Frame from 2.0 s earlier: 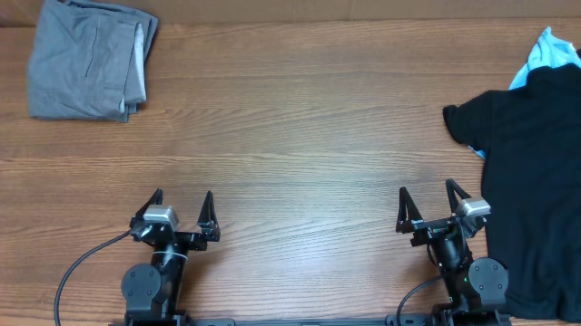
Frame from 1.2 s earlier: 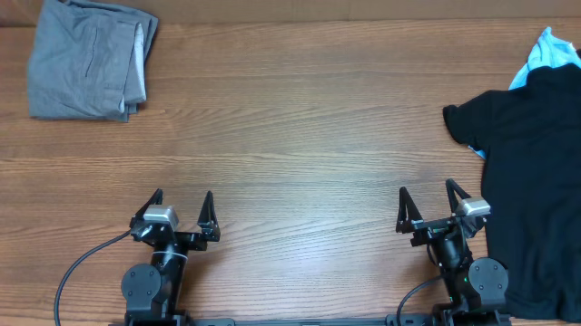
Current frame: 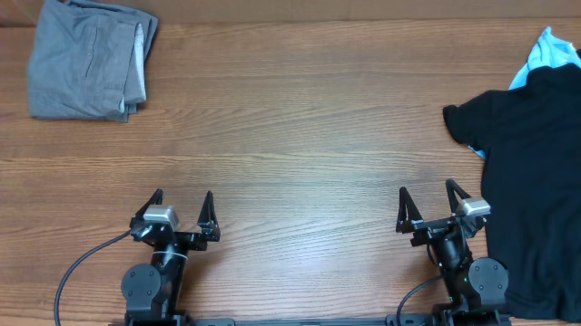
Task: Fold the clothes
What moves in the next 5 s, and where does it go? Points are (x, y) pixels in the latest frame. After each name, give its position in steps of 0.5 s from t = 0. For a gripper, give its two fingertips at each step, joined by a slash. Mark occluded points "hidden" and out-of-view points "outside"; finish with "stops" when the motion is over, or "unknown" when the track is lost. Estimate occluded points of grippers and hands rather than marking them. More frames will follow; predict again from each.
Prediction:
robot's right gripper: (402, 189)/(447, 181) (403, 189)/(447, 181) (402, 189)/(447, 181) (392, 195)/(431, 181) (397, 197)/(433, 174) (423, 115)/(476, 111) (425, 98)/(469, 100) (436, 121)/(475, 125) (440, 124)/(466, 126) (452, 126)/(452, 126) (473, 72)/(473, 72)

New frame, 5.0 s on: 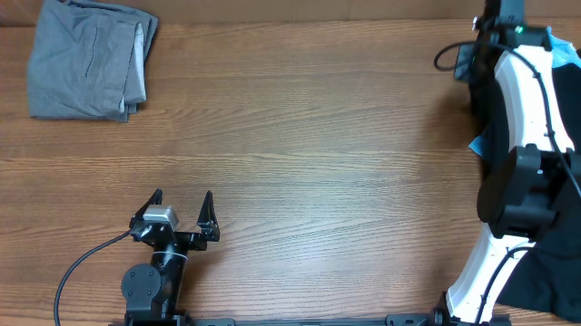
black t-shirt: (539, 180) (453, 158) (366, 137) (349, 132) (349, 132) (349, 132) (349, 132) (349, 131) (349, 131) (350, 129) (350, 126)
robot's right gripper: (473, 72)/(473, 72) (361, 30)/(361, 30) (215, 108)/(219, 107) (251, 83)/(293, 75) (344, 105)/(387, 109) (351, 129)/(397, 136) (348, 215)/(392, 221) (341, 223)/(381, 236) (355, 222)/(363, 225) (383, 224)/(383, 224) (407, 210)/(407, 211)

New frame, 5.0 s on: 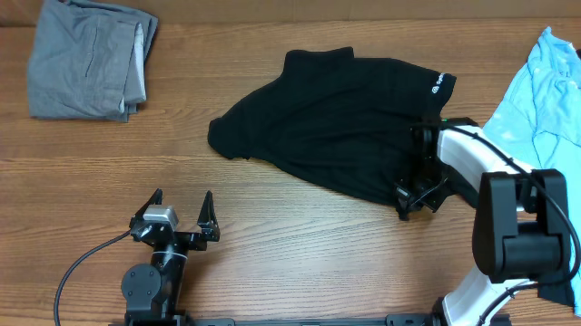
black t-shirt: (350, 126) (350, 126) (350, 126) (350, 126) (350, 126) (350, 126) (350, 126) (350, 126) (331, 131) (306, 137) (289, 144)
robot's left gripper: (161, 192)/(208, 193) (160, 192)/(207, 192) (163, 181)/(212, 188) (174, 134)/(220, 138) (192, 112)/(231, 104) (193, 140)/(232, 135) (196, 144)/(234, 139) (215, 139)/(215, 139) (191, 128)/(192, 128) (128, 164)/(128, 164) (145, 153)/(146, 152)
robot's right gripper: (407, 210)/(407, 211) (401, 203)/(401, 203) (399, 202)/(399, 202) (398, 201)/(398, 201) (398, 202)/(398, 202) (398, 201)/(398, 201) (398, 201)/(398, 201) (398, 202)/(398, 202) (399, 200)/(399, 200) (375, 202)/(375, 202) (395, 237)/(395, 237)

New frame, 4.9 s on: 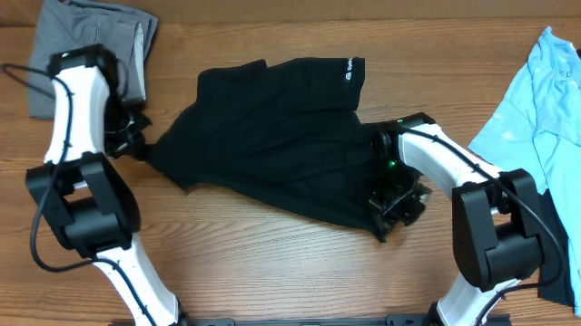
black t-shirt: (287, 142) (299, 152) (307, 159) (306, 161) (306, 162) (306, 162) (305, 162) (286, 152) (261, 139) stops
robot's left gripper: (137, 158)/(137, 158) (157, 165)/(157, 165) (141, 169)/(175, 154) (181, 85)/(212, 75) (226, 71)/(256, 69) (229, 90)/(255, 88) (230, 93)/(252, 93) (218, 90)/(220, 90) (129, 108)/(152, 98) (136, 87)/(168, 76) (169, 85)/(208, 72)
robot's right gripper: (387, 235)/(387, 235) (408, 248)/(408, 248) (402, 239)/(425, 266) (402, 174)/(430, 208) (393, 169)/(423, 201) (393, 169)/(423, 200) (393, 171)/(423, 202) (397, 178)/(419, 200) (396, 178)/(417, 199) (378, 151)/(394, 163) (376, 165)/(380, 168)

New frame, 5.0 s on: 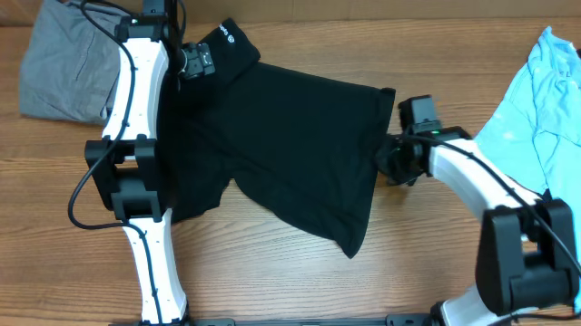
black t-shirt: (260, 139) (260, 139) (260, 139) (260, 139) (286, 146) (311, 149) stops
robot's left gripper: (169, 85)/(208, 72) (171, 88)/(210, 75) (172, 87)/(210, 75) (172, 87)/(210, 75) (177, 91)/(215, 78) (192, 99)/(230, 85) (191, 96)/(233, 88) (191, 119)/(237, 114) (184, 213)/(230, 202) (188, 253)/(225, 238) (192, 258)/(217, 246)
robot's right gripper: (376, 165)/(380, 168) (362, 173)/(364, 174) (360, 180)/(361, 181) (362, 186)/(363, 186) (398, 179)/(398, 179) (462, 150)/(462, 150) (480, 110)/(504, 134) (475, 99)/(509, 133) stops

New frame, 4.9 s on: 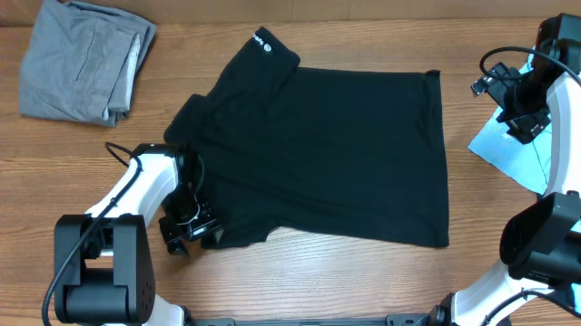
black t-shirt: (311, 149) (311, 149) (311, 149) (314, 146) (315, 146) (315, 146) (315, 148) (316, 149) (319, 138) (320, 128) (320, 125)
robot's left gripper: (190, 256)/(218, 243) (211, 255)/(212, 254) (212, 247)/(212, 247) (205, 207)/(205, 207) (205, 199)/(205, 199) (205, 196)/(206, 196) (205, 196)/(206, 196) (213, 207)/(213, 207) (217, 150)/(217, 150) (219, 130)/(220, 130) (216, 118)/(216, 118)
robot's right gripper: (476, 96)/(509, 131) (474, 102)/(508, 136) (476, 119)/(512, 152) (471, 155)/(508, 187) (449, 203)/(482, 241) (423, 231)/(445, 264) (428, 244)/(431, 250) (441, 247)/(441, 247) (447, 205)/(447, 205) (441, 165)/(441, 165) (437, 147)/(437, 147)

